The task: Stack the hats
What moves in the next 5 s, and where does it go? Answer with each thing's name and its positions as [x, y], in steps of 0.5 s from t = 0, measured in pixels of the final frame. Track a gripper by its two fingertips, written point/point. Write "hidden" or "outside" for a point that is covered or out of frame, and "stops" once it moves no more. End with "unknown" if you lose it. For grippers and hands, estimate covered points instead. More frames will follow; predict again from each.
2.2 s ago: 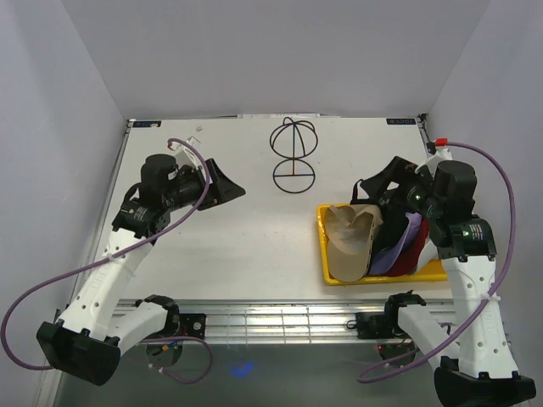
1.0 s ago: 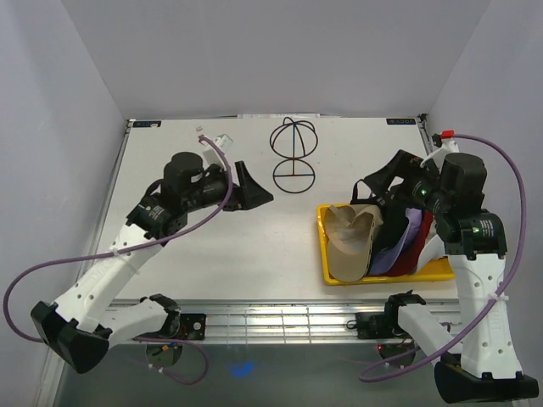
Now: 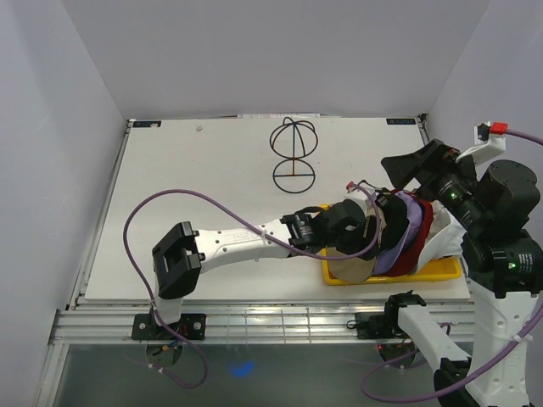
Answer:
tan baseball cap: [354, 242] [352, 242] [351, 242] [349, 241] [347, 238] [350, 223] [348, 171] [330, 110] [319, 86] [312, 86] [301, 86]
robot's left gripper: [356, 242]/[377, 250] [360, 244]/[383, 253] [362, 242]/[377, 248] [361, 238]/[363, 239] [349, 245]/[358, 249] [356, 238]/[356, 238] [339, 192]/[339, 192] [315, 126]/[315, 126] [303, 99]/[303, 99] [293, 103]/[293, 103] [280, 103]/[280, 103]
robot's right gripper: [384, 158]/[410, 166] [381, 162]/[407, 171] [380, 164]/[405, 173] [379, 165]/[405, 174] [379, 166]/[405, 175] [379, 165]/[404, 174] [376, 160]/[400, 169] [360, 149]/[376, 159] [344, 124]/[348, 140] [335, 110]/[335, 128] [326, 113]/[326, 118]

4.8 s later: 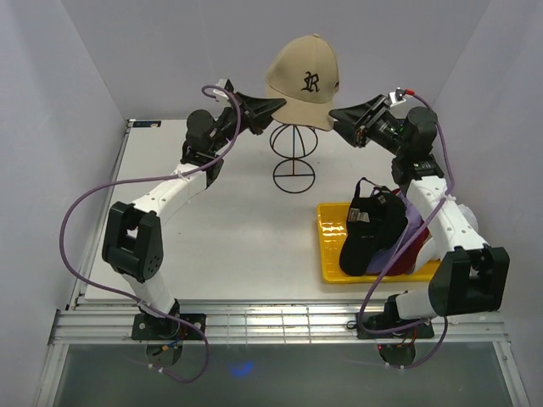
tan baseball cap: [304, 83] [299, 90] [296, 111] [295, 135] [295, 149] [295, 154] [295, 155] [293, 157] [293, 157] [294, 153] [295, 150]
robot's left gripper: [286, 102]/[286, 102] [280, 111]/[280, 111] [281, 137]/[281, 137] [277, 156]/[277, 156] [277, 169]/[277, 169] [275, 179]/[275, 174] [275, 191]/[276, 181] [275, 195]/[276, 183] [270, 196]/[272, 184] [258, 199]/[263, 188] [287, 188]/[299, 184]
robot's right gripper: [329, 112]/[329, 122] [325, 118]/[325, 121] [324, 143]/[324, 146] [319, 160]/[320, 162] [318, 175]/[319, 177] [315, 178]/[317, 181] [313, 179]/[316, 182] [315, 184]/[319, 188] [316, 185]/[320, 190] [318, 181]/[322, 186] [341, 145]/[347, 148]

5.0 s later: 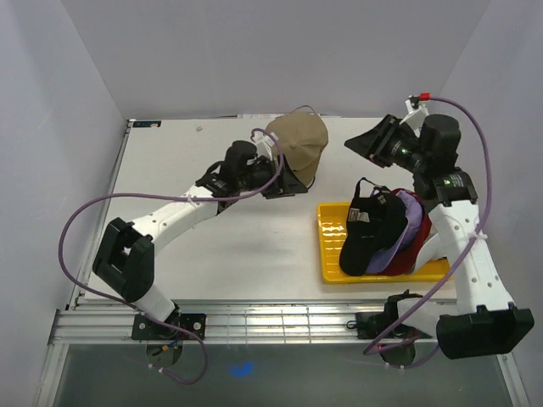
black NY cap: [372, 230] [372, 231] [373, 233] [373, 232] [373, 232] [373, 230] [374, 229] [369, 195] [353, 133] [336, 94] [320, 95]
robot's left gripper: [293, 191]/[305, 188] [354, 226]/[370, 232] [357, 243]/[374, 252] [354, 233]/[373, 242] [369, 237]/[388, 247] [365, 246]/[375, 252] [373, 247]/[373, 247] [361, 205]/[361, 205] [337, 143]/[337, 143] [312, 106]/[312, 106] [297, 106]/[297, 106]
robot's right gripper: [345, 143]/[351, 146] [367, 150]/[374, 153] [367, 154]/[375, 157] [367, 154]/[374, 157] [368, 151]/[375, 155] [368, 153]/[376, 156] [367, 153]/[375, 156] [370, 142]/[379, 146] [370, 136]/[378, 141] [347, 130]/[356, 140] [335, 129]/[344, 144]

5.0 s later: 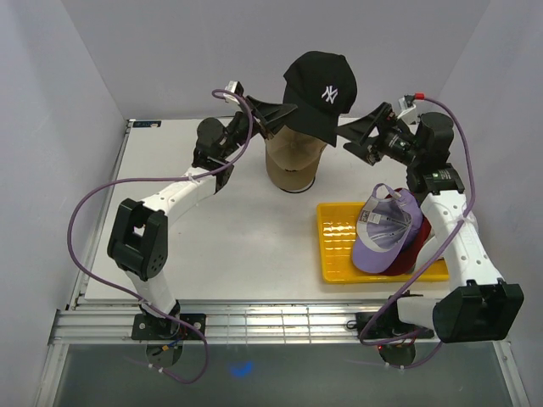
black NY cap: [320, 95] [316, 102] [306, 100] [302, 104] [301, 116] [299, 130] [297, 144] [295, 153] [295, 157] stops
robot's left gripper: [297, 106]/[297, 106] [293, 112]/[293, 112] [282, 112]/[282, 112] [278, 121]/[278, 121] [276, 132]/[276, 132] [275, 148]/[275, 148] [274, 159]/[274, 159] [273, 170]/[273, 170] [273, 177]/[273, 177] [273, 178]/[273, 178] [272, 182]/[273, 180]
robot's right gripper: [335, 129]/[344, 144] [332, 127]/[333, 145] [324, 127]/[324, 138] [321, 135]/[322, 140] [320, 146]/[322, 150] [320, 156]/[323, 159] [319, 163]/[322, 166] [319, 167]/[322, 170] [319, 169]/[323, 172] [320, 171]/[324, 175] [320, 173]/[324, 176]

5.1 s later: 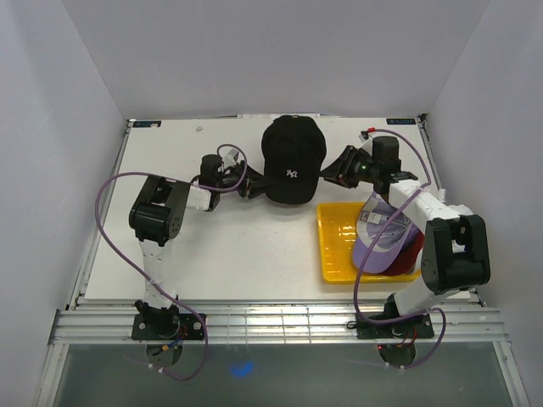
purple LA cap: [387, 231] [387, 231] [387, 231] [387, 231] [387, 231] [387, 231] [387, 230] [387, 228] [387, 225] [384, 212] [365, 171]
robot's left gripper: [271, 189]/[273, 183] [268, 203]/[271, 195] [265, 203]/[270, 194] [251, 192]/[257, 183] [279, 169]/[291, 165] [355, 214]/[370, 219] [386, 239]/[401, 249] [383, 241]/[398, 250] [384, 246]/[384, 246] [383, 231]/[383, 231] [351, 176]/[351, 176]
robot's right gripper: [320, 174]/[324, 177] [320, 176]/[324, 180] [320, 175]/[325, 178] [324, 171]/[329, 175] [351, 134]/[358, 138] [375, 130]/[380, 132] [372, 133]/[377, 136] [369, 138]/[375, 141] stops

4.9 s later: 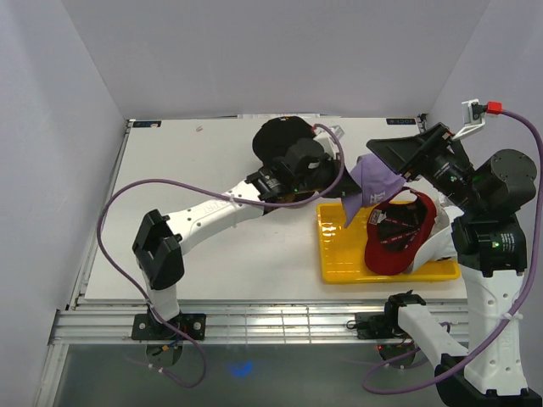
purple LA cap: [372, 185] [338, 129] [318, 106] [310, 106] [302, 113] [300, 126] [299, 111] [296, 110] [288, 110] [287, 120] [288, 127]
robot's left gripper: [360, 190]/[360, 190] [320, 121]/[320, 121] [298, 113]/[298, 113] [289, 111]/[289, 111] [282, 118]/[282, 118] [280, 132]/[280, 132] [275, 120]/[275, 120] [274, 119]/[274, 119] [266, 127]/[266, 127] [269, 143]/[269, 143] [274, 153]/[274, 153]
robot's right gripper: [369, 139]/[374, 142] [365, 131]/[370, 136] [339, 132]/[351, 145] [317, 137]/[327, 150] [314, 132]/[320, 143] [312, 133]/[317, 142] [311, 137]/[319, 150] [303, 138]/[308, 147] [305, 135]/[307, 138] [309, 145]/[310, 147] [312, 152]/[314, 154]

